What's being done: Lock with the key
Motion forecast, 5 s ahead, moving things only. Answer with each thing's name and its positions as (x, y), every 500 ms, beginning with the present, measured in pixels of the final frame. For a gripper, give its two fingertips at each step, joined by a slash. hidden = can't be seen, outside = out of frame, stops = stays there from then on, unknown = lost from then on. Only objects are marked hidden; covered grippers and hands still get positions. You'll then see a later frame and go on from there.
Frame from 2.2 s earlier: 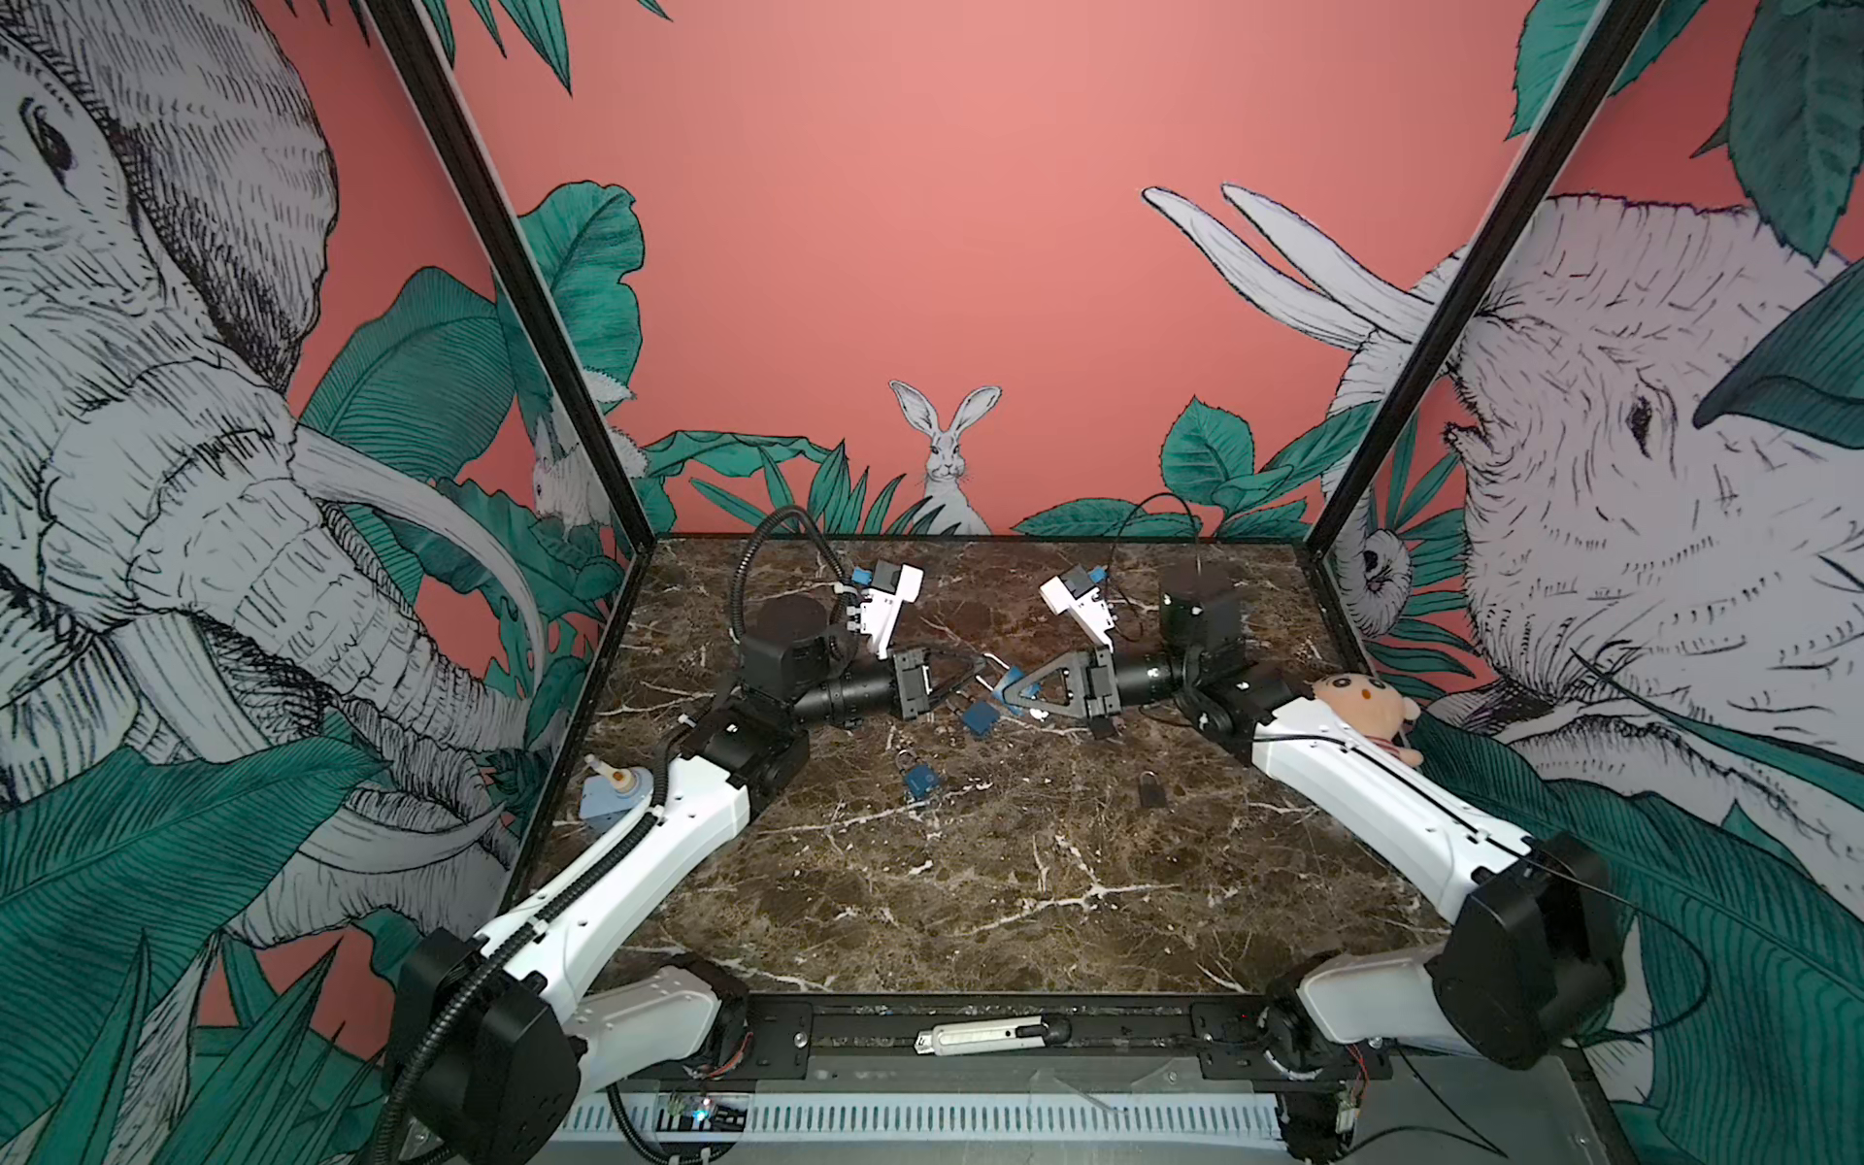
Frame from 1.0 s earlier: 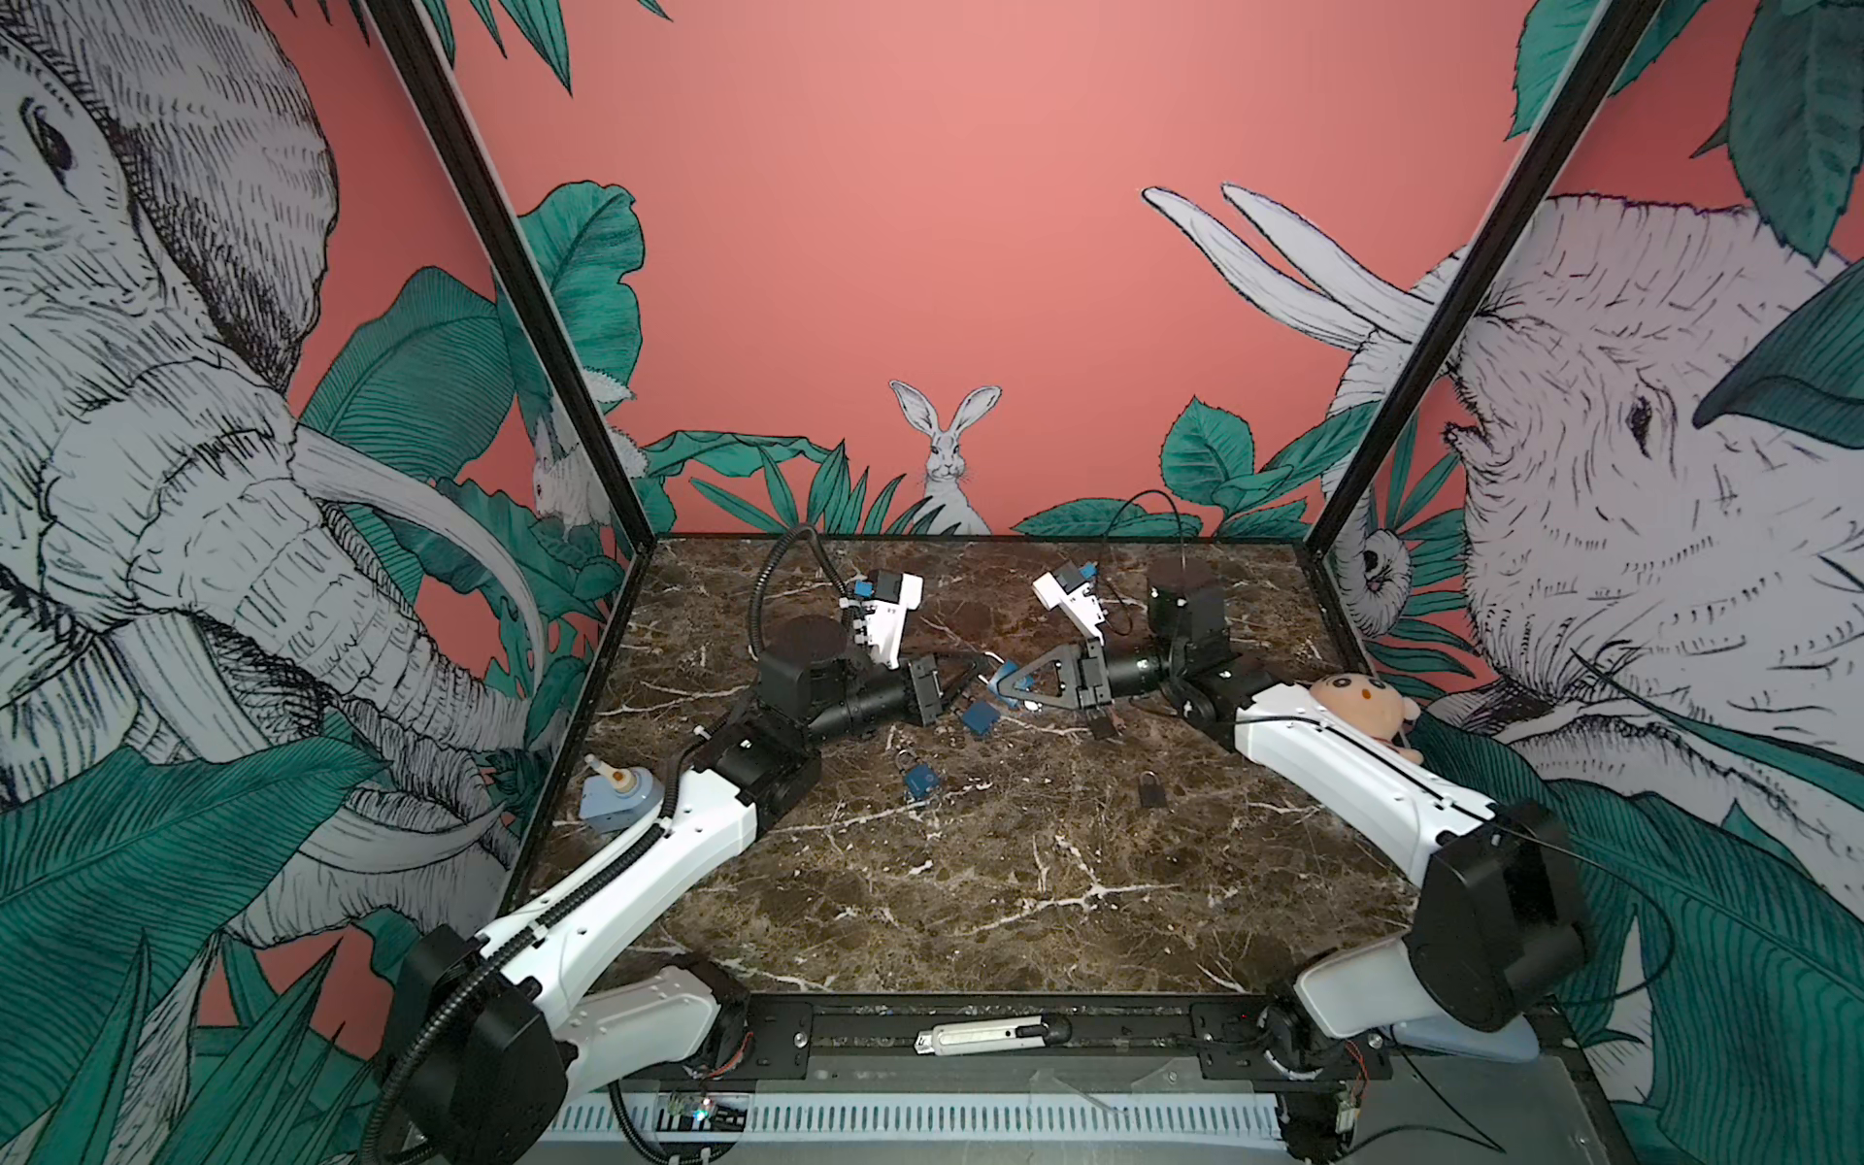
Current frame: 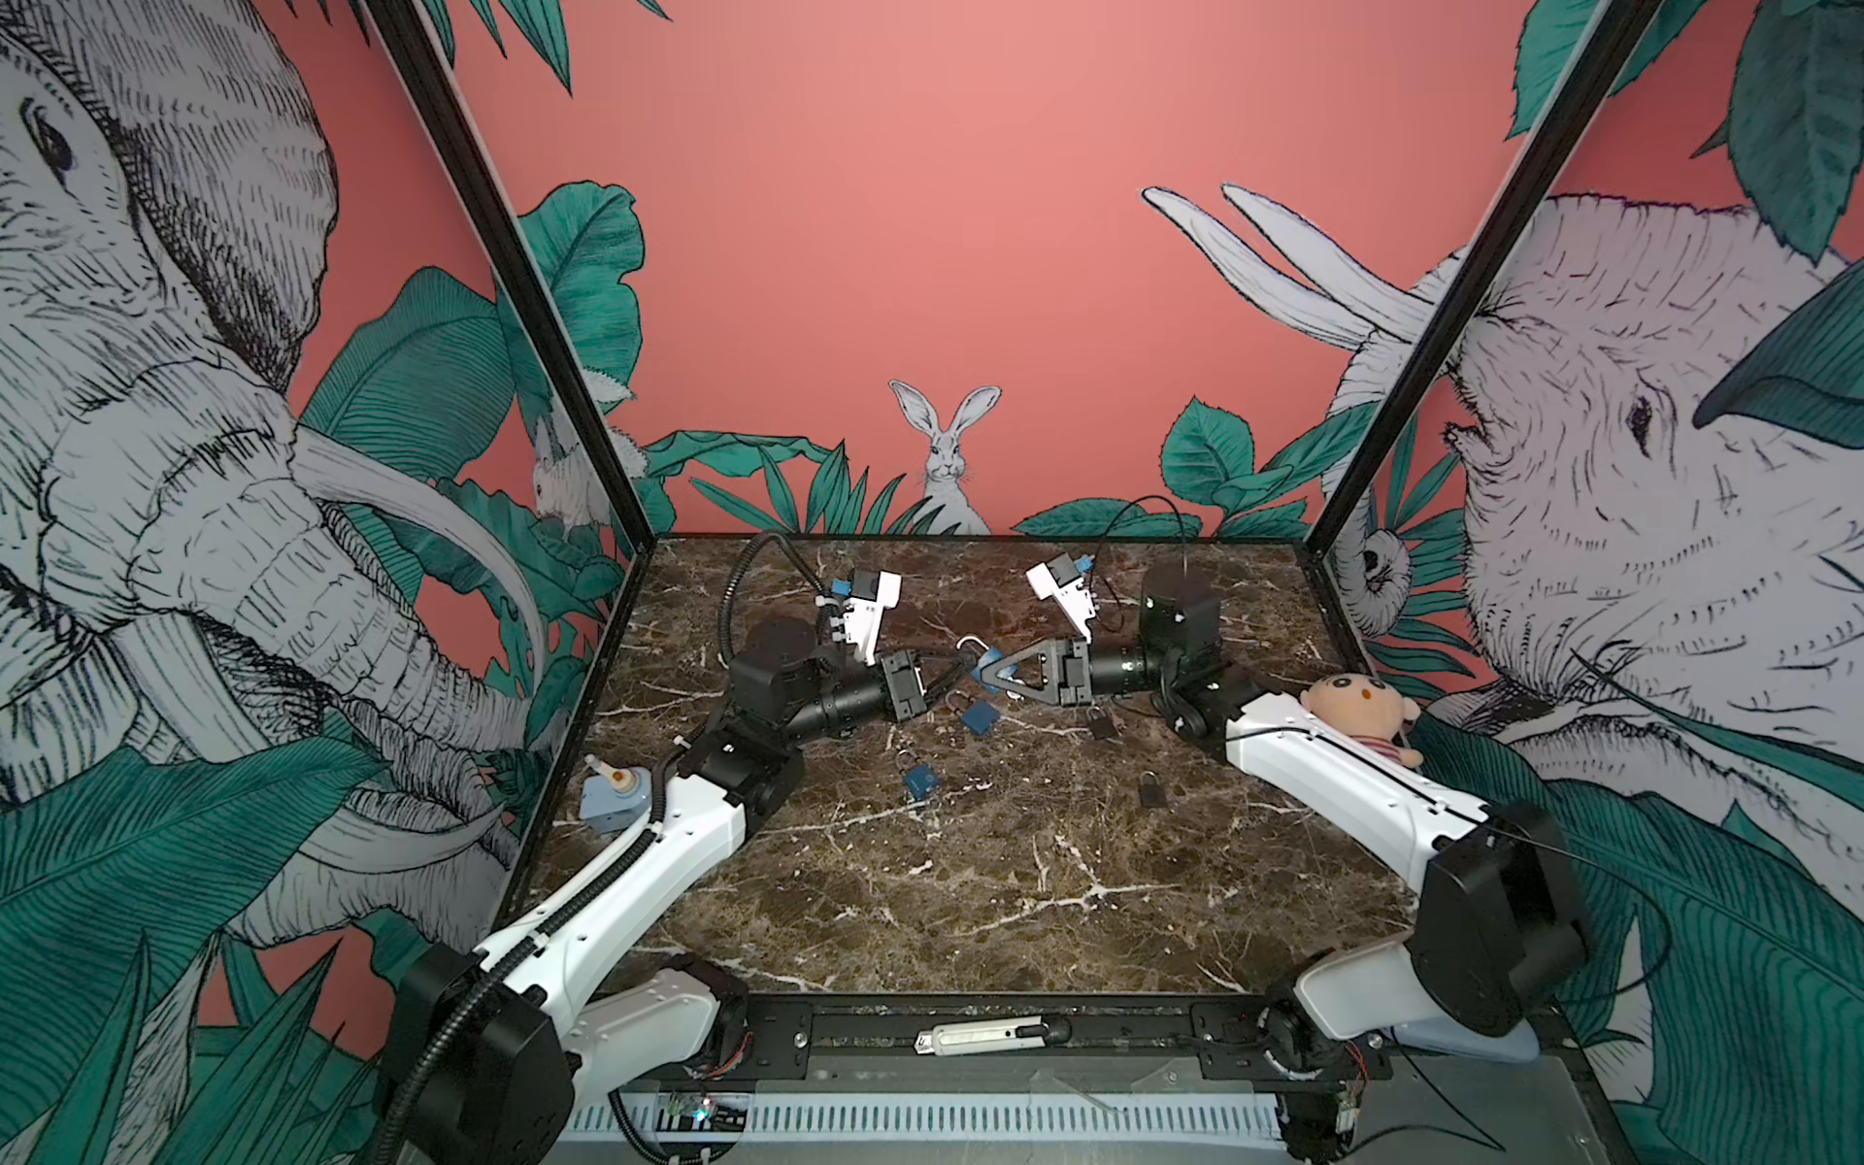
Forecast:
small silver key: (1011, 684) (1013, 682) (1011, 679) (1013, 679) (1007, 672) (1004, 663) (1002, 661) (1001, 661) (998, 663) (1022, 672) (1072, 690)
robot's left gripper: (967, 660)/(975, 660) (974, 650)/(981, 649) (977, 645)/(982, 644) (979, 641)/(980, 640) (966, 628)/(967, 628) (966, 627)/(968, 627) (964, 623)/(966, 623) (963, 619)/(965, 619) (959, 617)/(960, 616) (904, 585)/(905, 584) (957, 678)/(959, 677)
robot's right gripper: (986, 677)/(986, 676) (986, 675)/(986, 675) (986, 675)/(986, 675) (987, 674)/(987, 673) (1011, 682)/(1011, 681) (1007, 662)/(1007, 662) (1001, 666)/(1000, 666) (998, 668)/(998, 668) (998, 668)/(998, 668) (1010, 716)/(1010, 716) (1079, 700)/(1079, 700)

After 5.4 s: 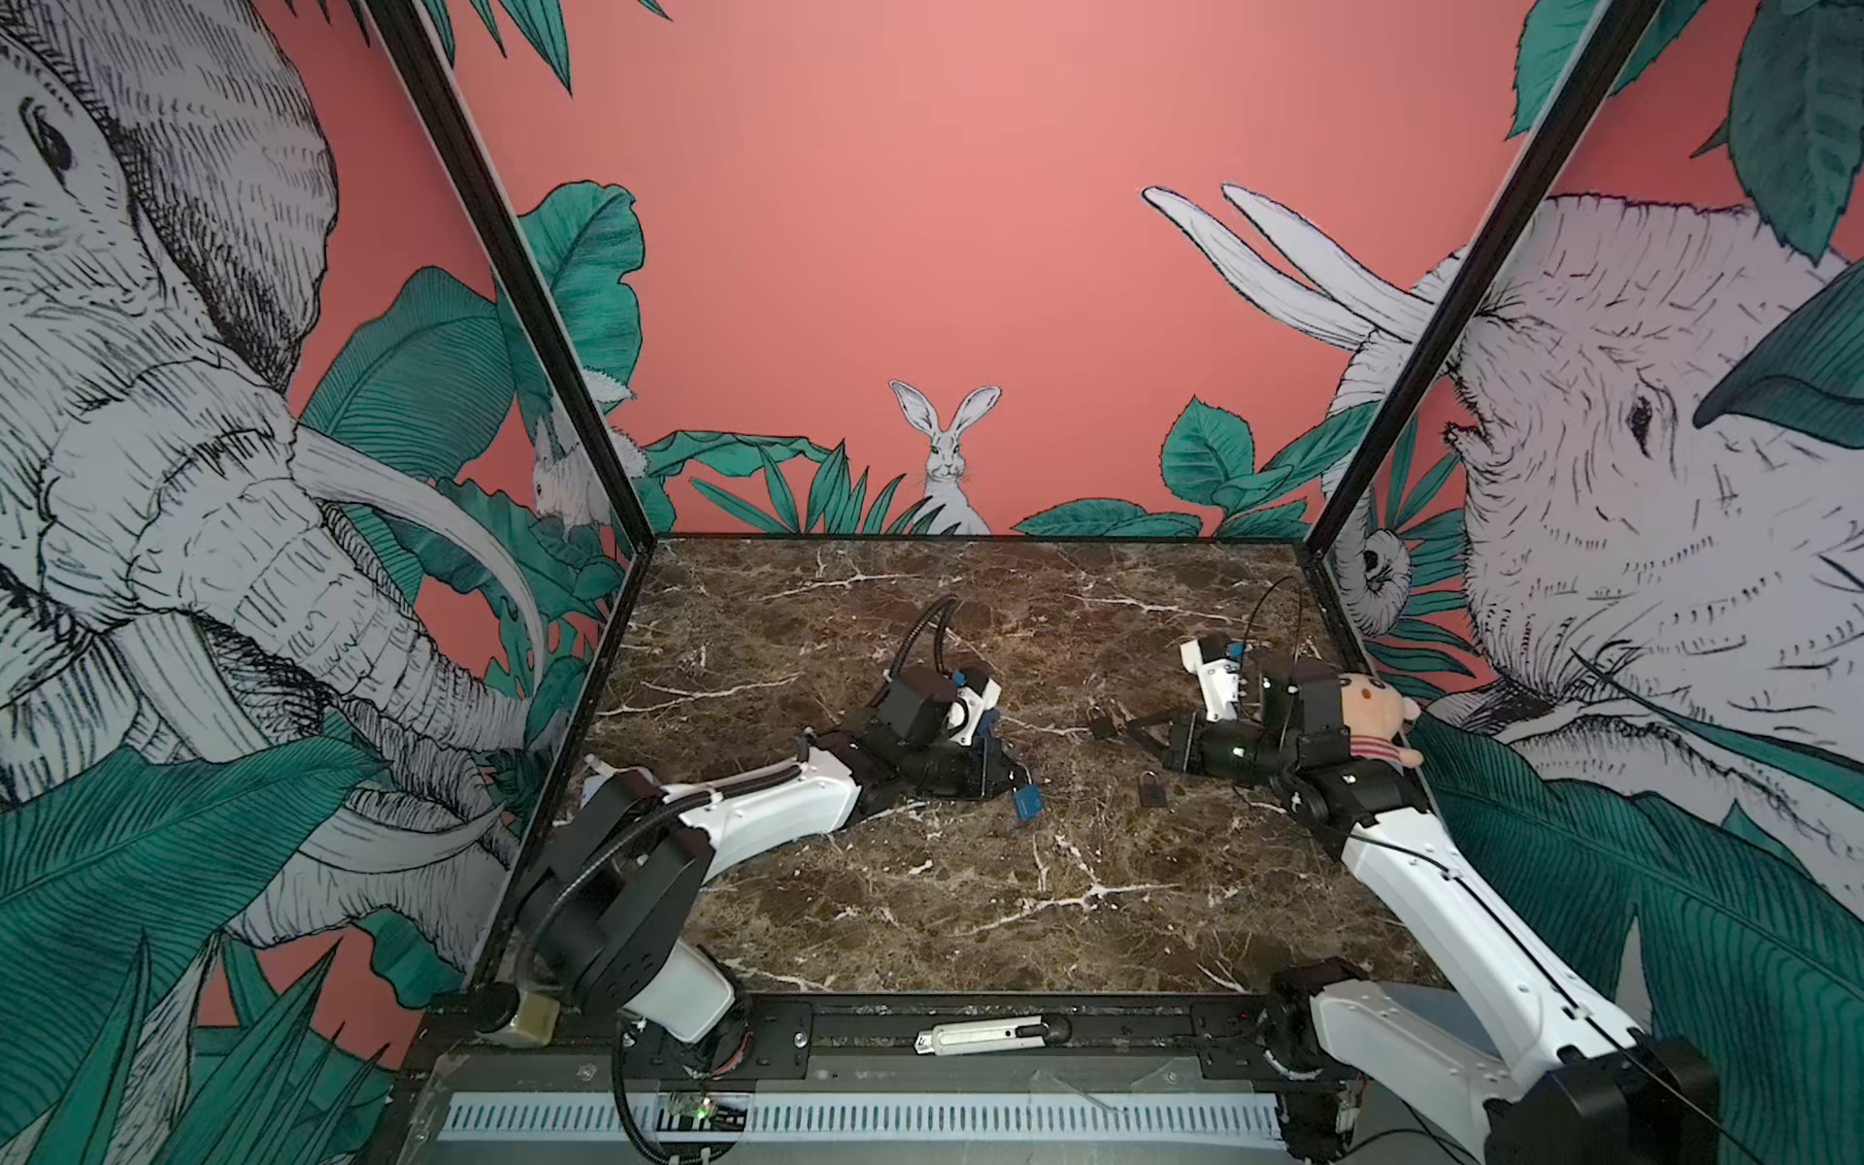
blue padlock: (1025, 795) (1069, 792) (1077, 797) stops
small silver key: (1130, 725) (1139, 734) (1134, 736) (1130, 738) (1126, 746) (1122, 760) (1116, 778) (1108, 790) (1102, 797) (1099, 798) hidden
robot's left gripper: (1020, 775)/(1022, 775) (1068, 776)/(1071, 776) (1080, 789)/(1082, 788) (1087, 790)/(1089, 790) (1073, 790)/(1086, 788) (1059, 766)/(1075, 764) (999, 707)/(1015, 706) (980, 707)/(998, 706) stops
robot's right gripper: (1128, 727)/(1128, 727) (1138, 737)/(1138, 737) (1134, 744)/(1134, 744) (1131, 744)/(1131, 744) (1136, 741)/(1136, 741) (1142, 748)/(1142, 748) (1114, 780)/(1114, 780) (1104, 787)/(1104, 787) stops

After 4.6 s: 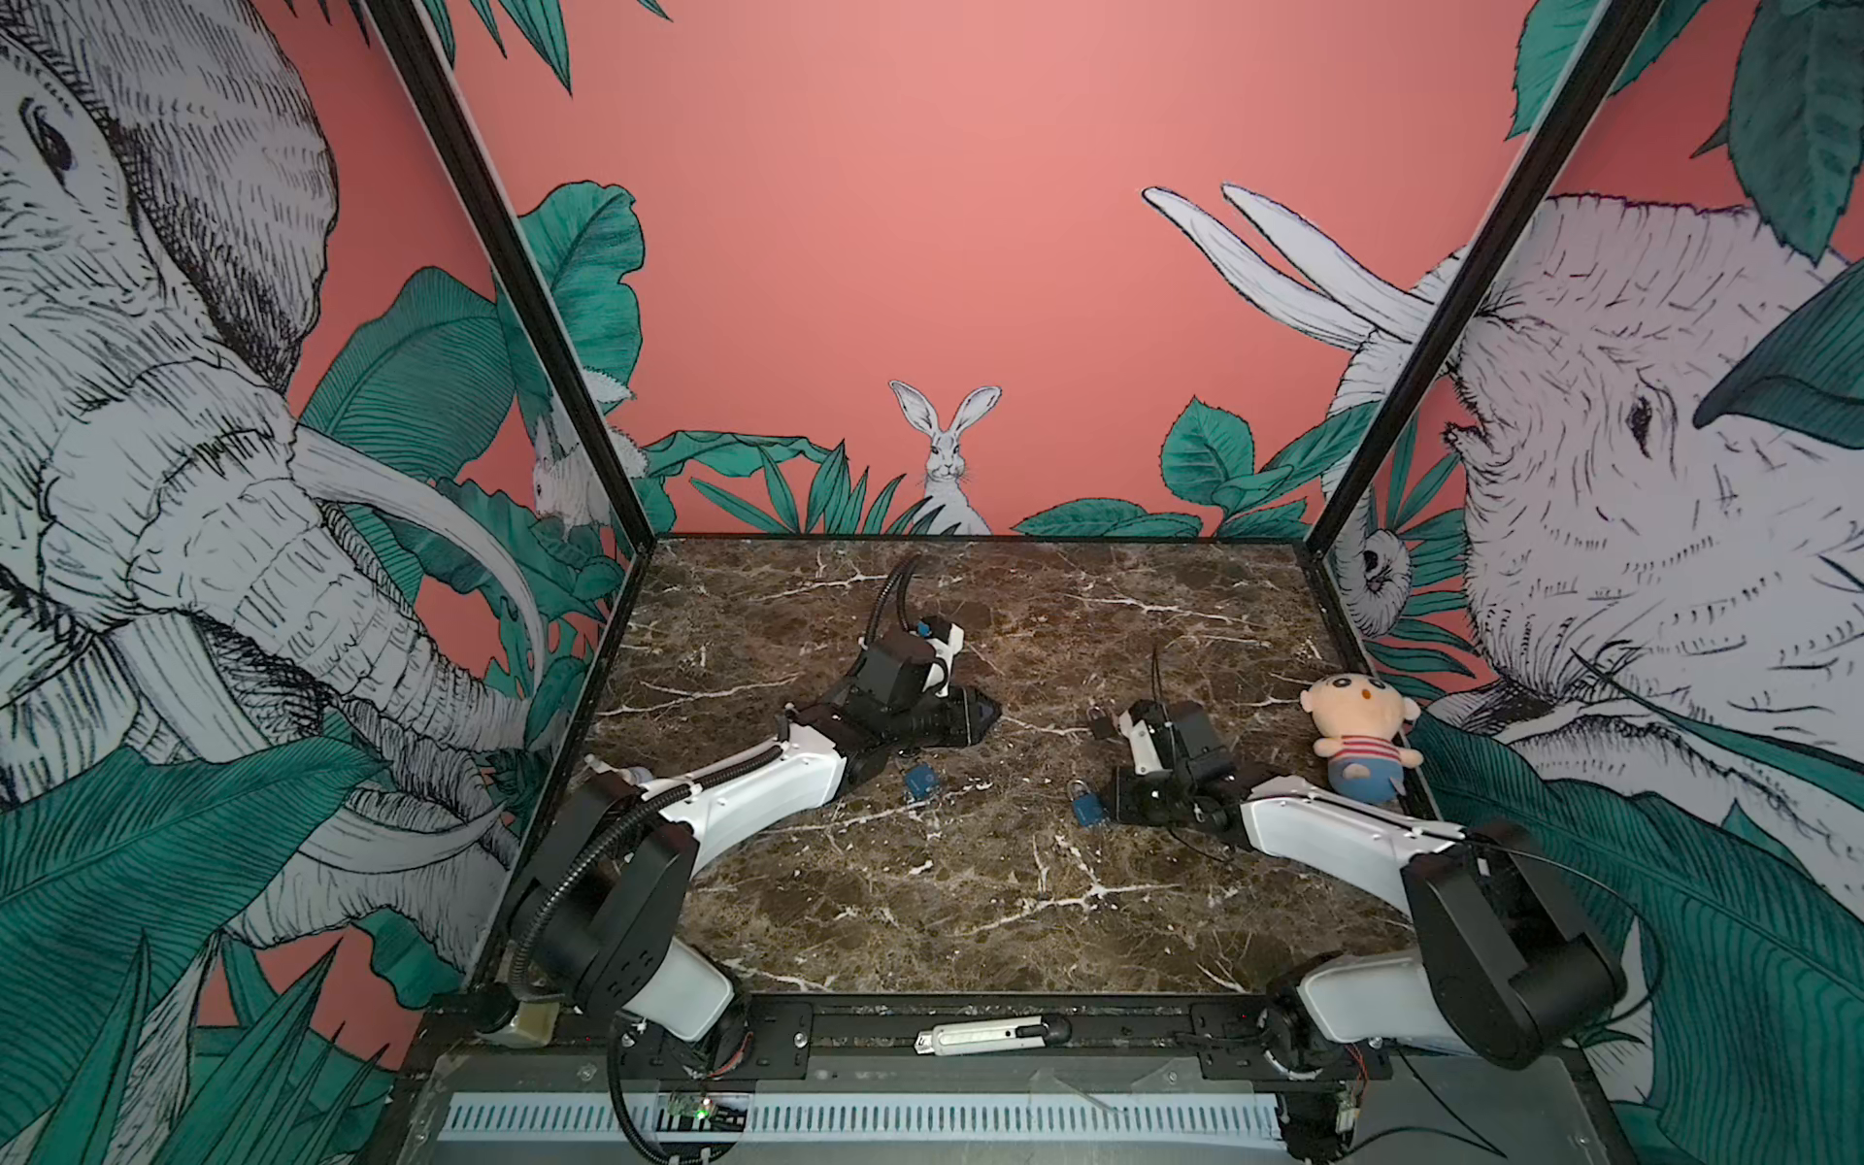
robot's left gripper: (981, 711)/(999, 709) (979, 711)/(997, 709) (929, 694)/(947, 691) (872, 705)/(891, 699) (825, 701)/(845, 692) (820, 709)/(840, 700) (820, 716)/(840, 707) (819, 715)/(839, 705) (837, 710)/(855, 701) (893, 714)/(911, 707) (923, 708)/(939, 699)
robot's right gripper: (1099, 798)/(1106, 799) (1107, 791)/(1119, 792) (1089, 755)/(1103, 755) (1019, 709)/(1032, 705) (978, 689)/(997, 682) (963, 713)/(988, 699) (964, 727)/(988, 709) stops

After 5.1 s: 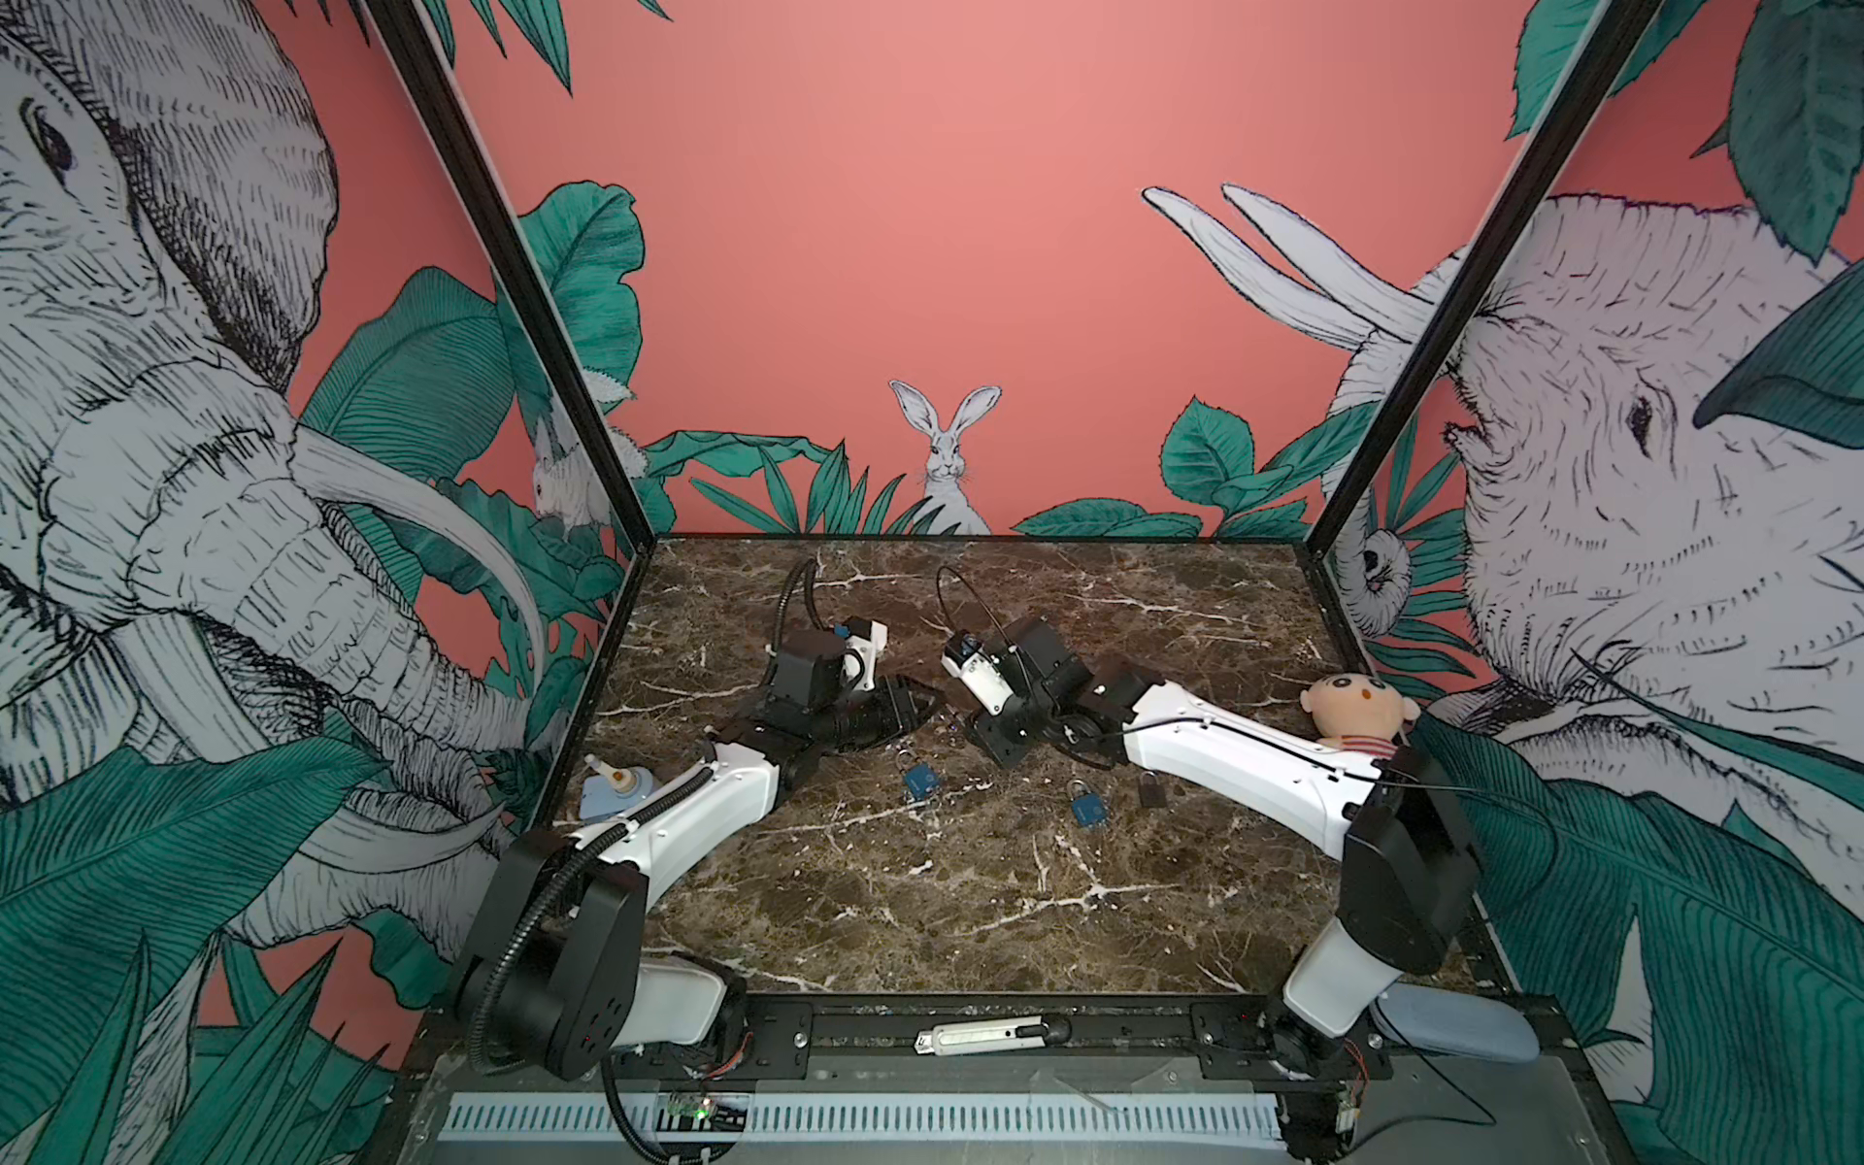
robot's left gripper: (928, 706)/(943, 697) (935, 714)/(950, 704) (941, 713)/(955, 702) (947, 708)/(959, 699) (951, 707)/(960, 699) (953, 705)/(960, 700) (958, 698)/(960, 696) (959, 696)/(961, 694) (954, 699)/(956, 698) (947, 672)/(948, 670) (954, 641)/(956, 639)

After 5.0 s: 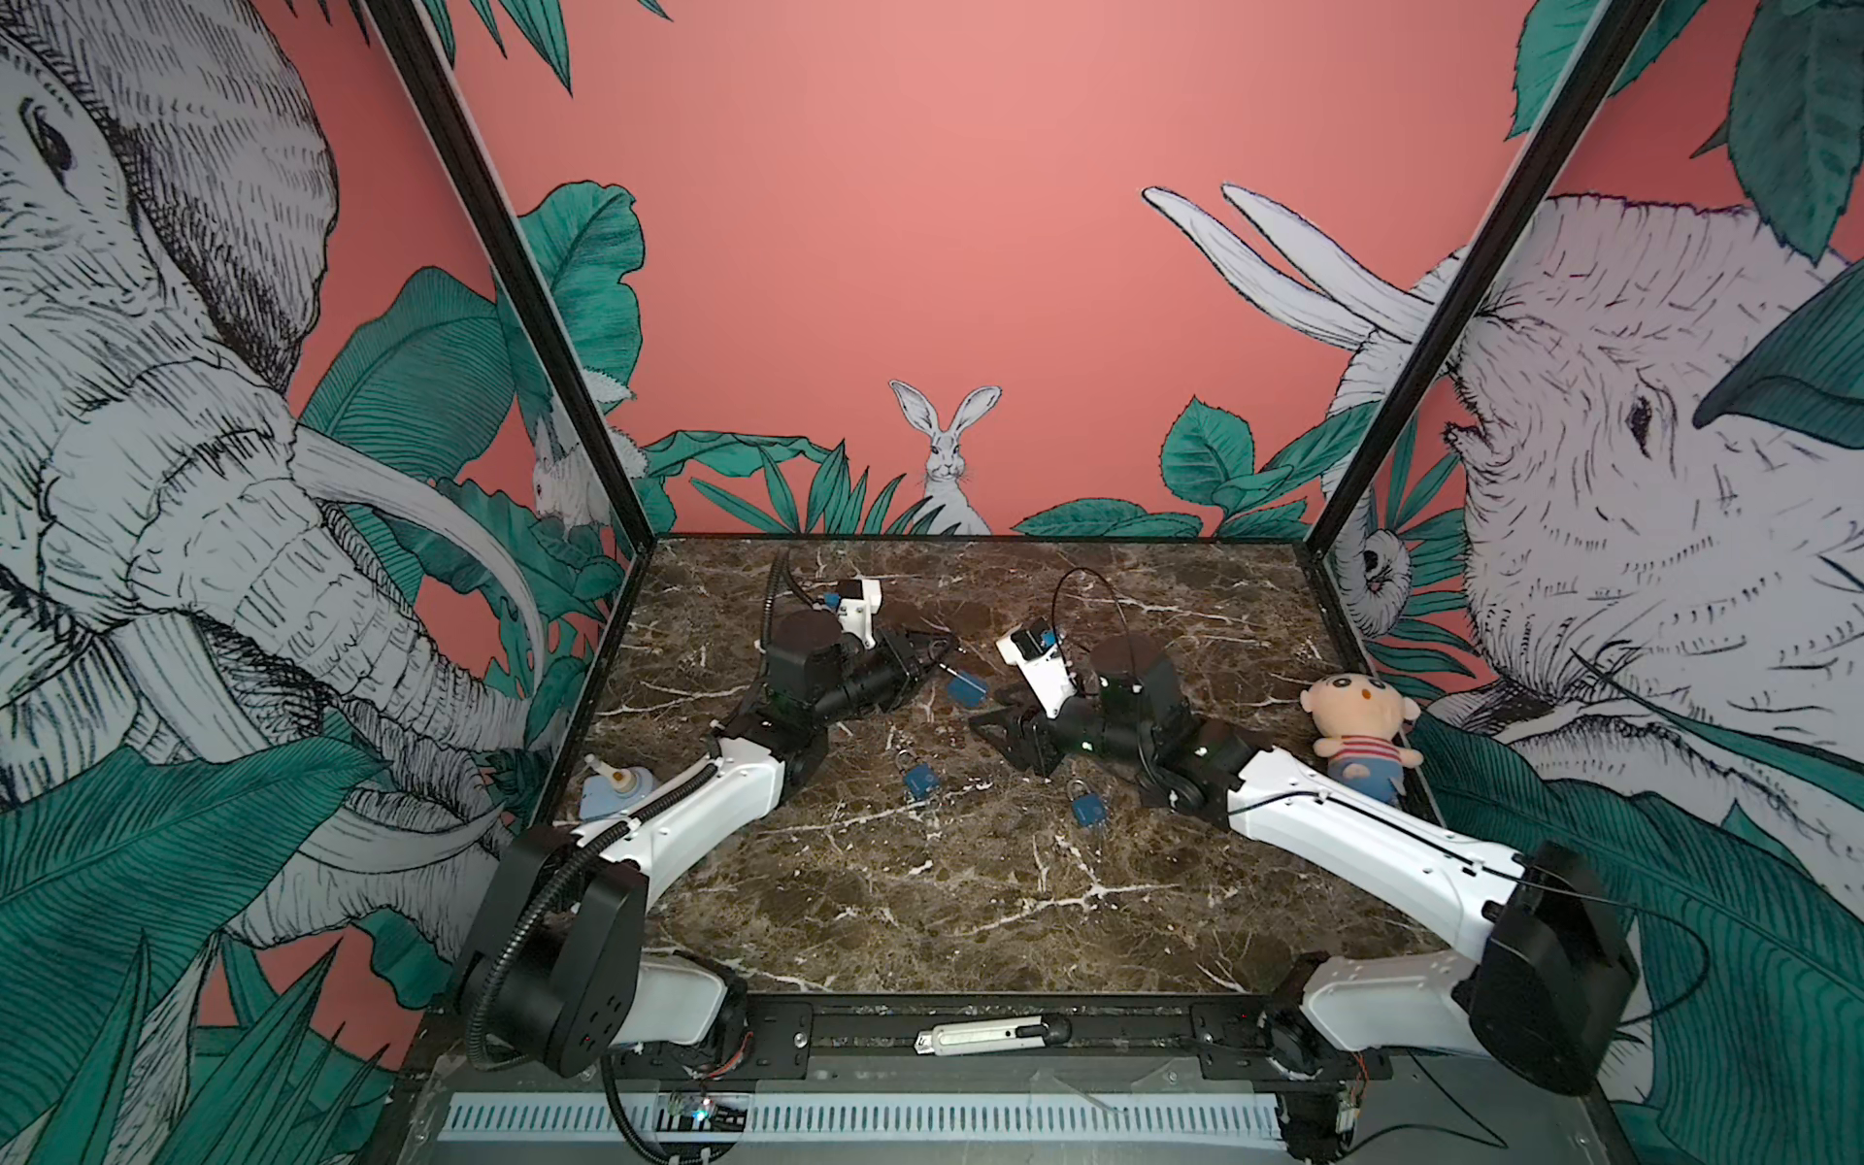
robot's left gripper: (954, 641)/(956, 639) (955, 630)/(956, 628) (954, 625)/(956, 622) (960, 627)/(961, 624) (960, 625)/(961, 623) (898, 618)/(918, 606) (922, 645)/(933, 644) (940, 656)/(953, 659) stops
robot's right gripper: (971, 723)/(994, 700) (966, 699)/(990, 673) (963, 695)/(981, 676) (958, 686)/(972, 668) (958, 684)/(963, 678) (989, 708)/(994, 702) (1002, 722)/(1005, 717) (995, 712)/(997, 708) (990, 707)/(992, 703) stops

